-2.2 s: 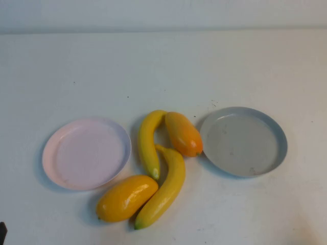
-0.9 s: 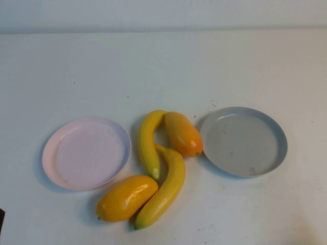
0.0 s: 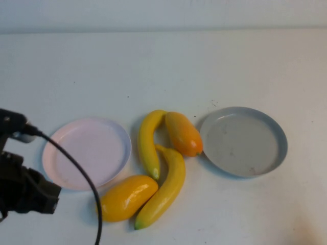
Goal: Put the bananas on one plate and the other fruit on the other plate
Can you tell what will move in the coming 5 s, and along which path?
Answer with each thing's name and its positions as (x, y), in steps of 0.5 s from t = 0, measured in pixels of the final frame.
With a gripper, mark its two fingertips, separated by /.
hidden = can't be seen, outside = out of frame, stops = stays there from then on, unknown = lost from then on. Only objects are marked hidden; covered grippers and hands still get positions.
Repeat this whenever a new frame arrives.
yellow mango: (127, 198) (127, 198) (127, 198) (127, 198) (130, 201) (115, 191) (96, 177) (77, 163) (77, 161) stops
robot's left gripper: (50, 194)/(50, 194) (132, 192)/(132, 192) (120, 191)/(143, 218) (115, 183)/(135, 211) (117, 189)/(138, 217) (118, 184)/(137, 207) (58, 149)/(83, 161) (57, 157)/(83, 169) (60, 127)/(93, 136) (157, 117)/(187, 123) (173, 125)/(202, 126)

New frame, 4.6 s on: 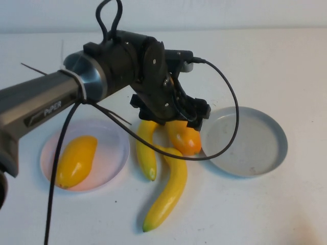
yellow mango: (76, 161) (75, 161) (75, 161) (75, 161) (75, 161) (75, 161) (72, 160) (68, 159) (64, 157) stops
orange mango: (182, 132) (182, 132) (182, 131) (183, 128) (184, 110) (149, 92) (120, 103) (110, 128) (100, 153) (98, 158) (98, 158)
robot's left gripper: (165, 119)/(195, 124) (172, 124)/(201, 126) (167, 126)/(196, 129) (170, 132)/(194, 135) (170, 122)/(193, 127) (138, 79)/(163, 89) (91, 137)/(117, 148) (84, 150)/(108, 160) (84, 145)/(115, 157) (80, 102)/(81, 102) (39, 131)/(39, 131)

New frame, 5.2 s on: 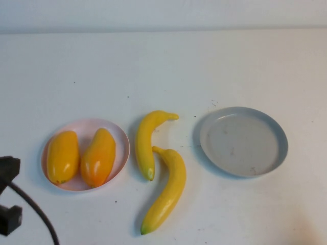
robot's left gripper: (12, 163)/(12, 163) (26, 160)/(26, 160) outside outside stops
robot's right gripper: outside outside outside outside outside outside outside outside (267, 183)/(267, 183) (175, 182)/(192, 176) (165, 175)/(187, 169)

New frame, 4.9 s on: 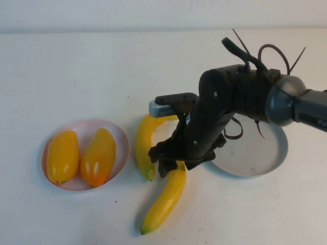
large banana: (169, 190) (175, 195) (197, 149) (253, 143) (268, 141) (259, 140) stops
small banana: (147, 140) (143, 143) (143, 143) (143, 143) (143, 143) (143, 143) (143, 143) (145, 144) (160, 144) (201, 143) (224, 142)
robot's right gripper: (164, 173)/(186, 167) (171, 176)/(185, 172) (193, 129)/(208, 124) (259, 124)/(274, 122) (259, 126)/(277, 123) (211, 130)/(233, 128) (141, 136)/(163, 137) (131, 138)/(152, 141) (142, 140)/(156, 141) (204, 121)/(220, 125) (212, 137)/(235, 142)

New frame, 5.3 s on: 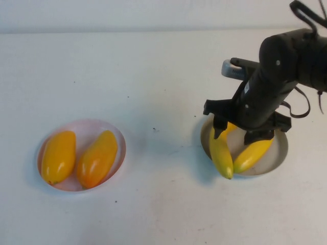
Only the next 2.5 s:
robot's right gripper: (219, 135)/(244, 141) (313, 174)/(314, 174) outside outside outside outside

